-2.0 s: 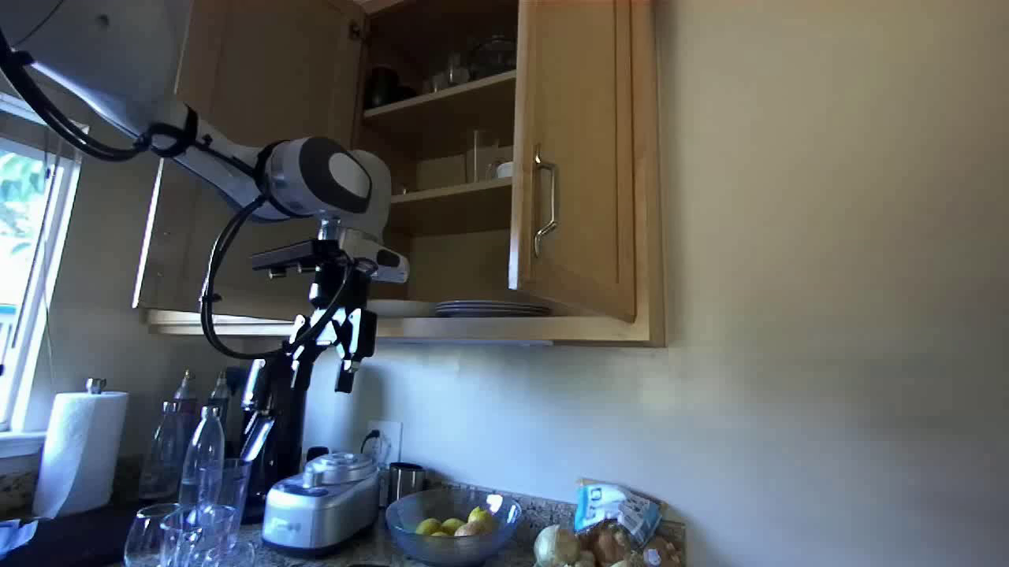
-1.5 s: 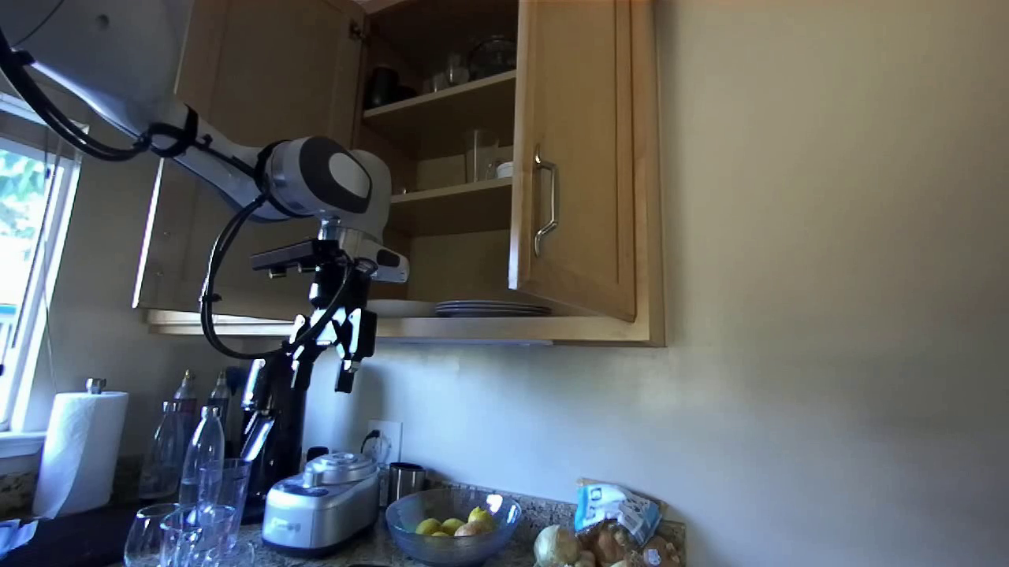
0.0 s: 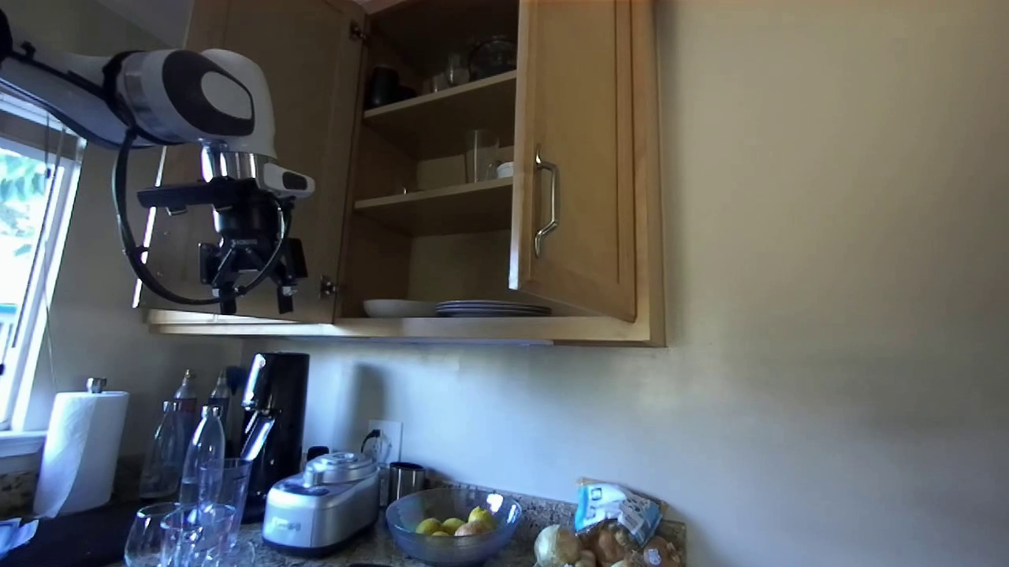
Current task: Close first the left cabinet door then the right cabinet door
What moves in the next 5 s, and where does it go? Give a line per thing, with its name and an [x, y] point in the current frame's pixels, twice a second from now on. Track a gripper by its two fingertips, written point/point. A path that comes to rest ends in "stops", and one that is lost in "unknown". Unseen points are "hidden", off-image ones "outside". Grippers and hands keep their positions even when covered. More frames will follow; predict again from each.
gripper: [286, 312]/[233, 314] [288, 309]/[236, 311] [278, 301]/[226, 298] [249, 316]/[195, 312] [247, 316]/[192, 312] [185, 313]/[123, 310] [120, 293]/[60, 291] [139, 274]/[96, 273] [166, 270]/[130, 271] [168, 264]/[131, 263] [197, 261]/[162, 263]

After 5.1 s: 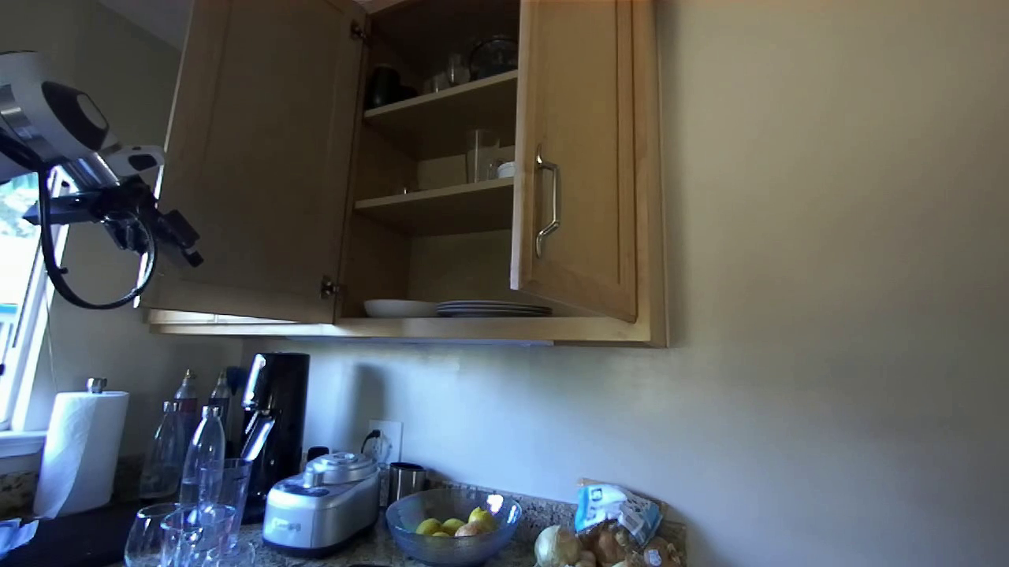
wooden cabinet door with metal handle: [257, 154] [259, 154] [273, 151] [296, 148] [309, 146] [311, 146] [311, 146] [311, 146] [314, 146] [329, 146] [354, 149]
gripper: [198, 262]/[161, 264] [199, 258]/[163, 262] [218, 242]/[190, 250] [254, 234]/[232, 247] [274, 245]/[256, 261] [297, 261]/[285, 279] [234, 322]/[212, 329] [193, 336]/[155, 336] [233, 321]/[209, 321] [269, 309]/[266, 310] [327, 292]/[325, 293]

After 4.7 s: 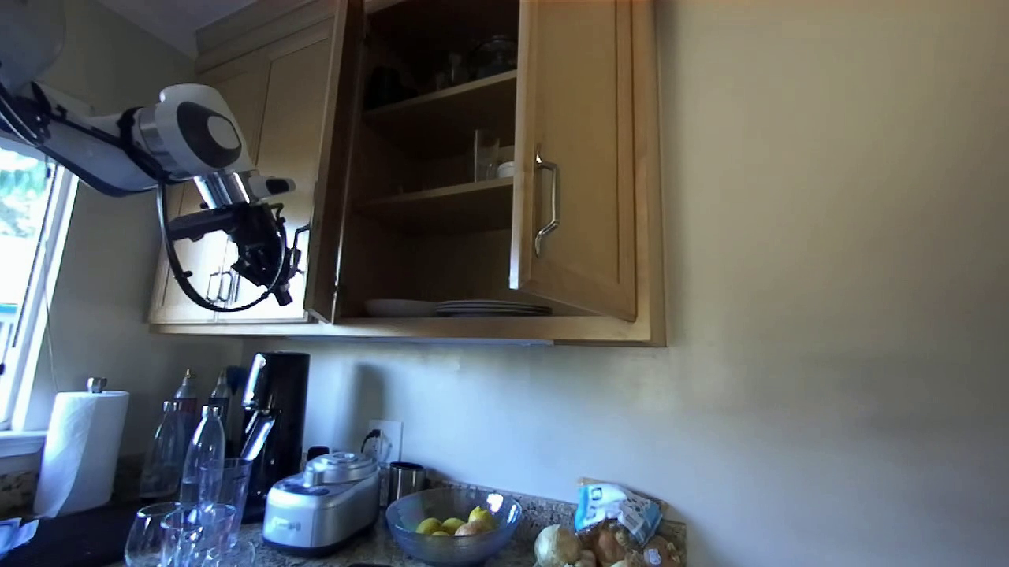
wooden cabinet door with metal handle: [336, 146] [362, 151] [381, 154] [394, 156] stops
gripper: [287, 304]/[286, 304] [343, 286]/[340, 287] [377, 286]/[375, 287] [398, 291]/[394, 292] [323, 296]/[298, 296] [271, 327]/[225, 323] [259, 340]/[214, 334] [263, 335]/[217, 331] [287, 305]/[241, 307] [341, 273]/[294, 283] [363, 271]/[314, 280]

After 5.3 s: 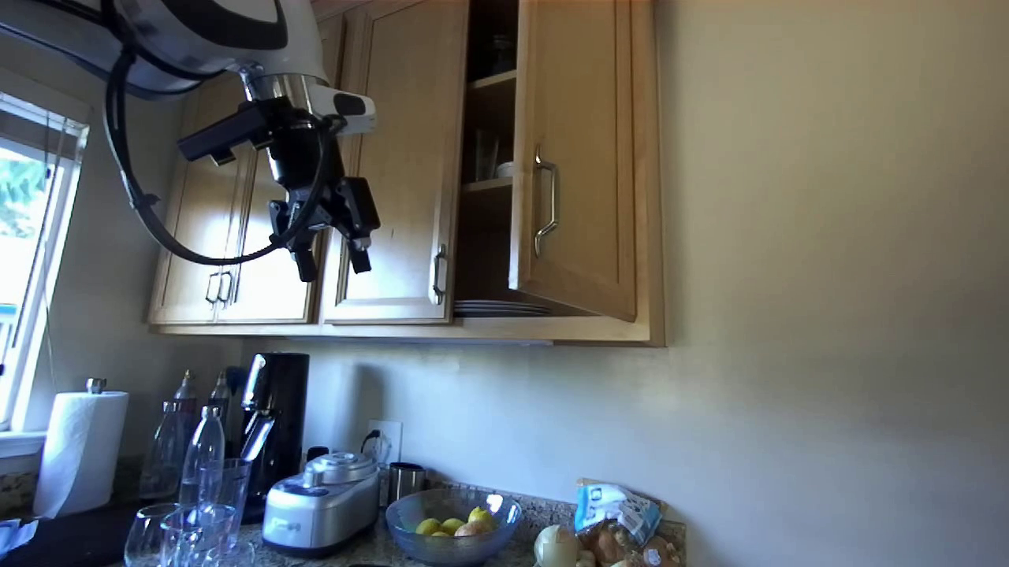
wooden cabinet door with metal handle: [574, 142] [574, 142] [574, 142] [574, 142] [575, 142] [574, 142] [554, 143] [533, 147] stops
gripper: [364, 271]/[315, 280] [405, 256]/[349, 280] [430, 206]/[374, 243] [478, 174]/[418, 218] [543, 181]/[480, 220] [554, 195]/[490, 227] [484, 211]/[424, 227] [418, 246]/[363, 253] [404, 248]/[343, 252] [428, 224]/[364, 229] [441, 274]/[412, 274]

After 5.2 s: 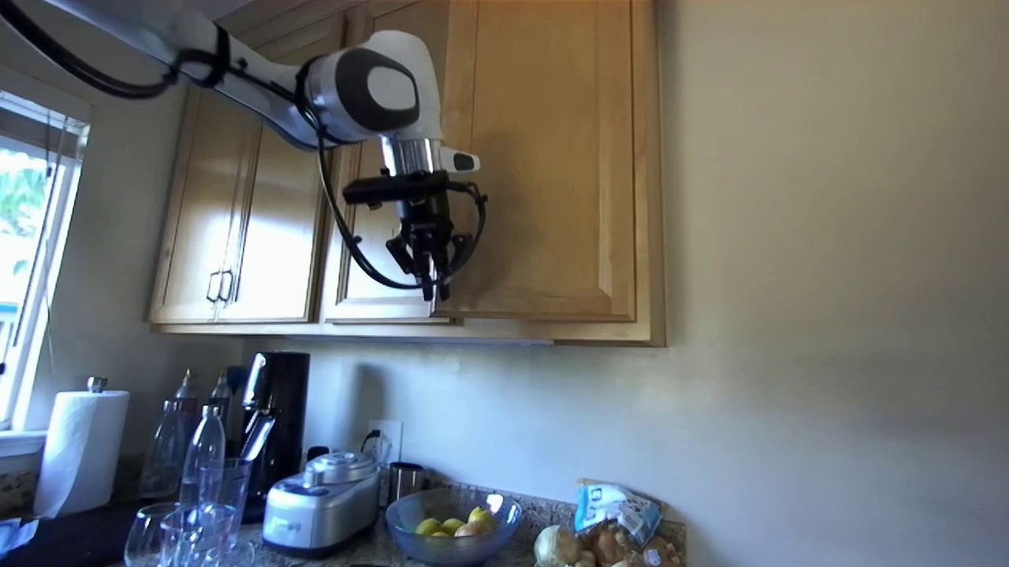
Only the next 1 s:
gripper: [445, 299]/[429, 299] [459, 310]/[457, 310] [468, 312]/[466, 312]

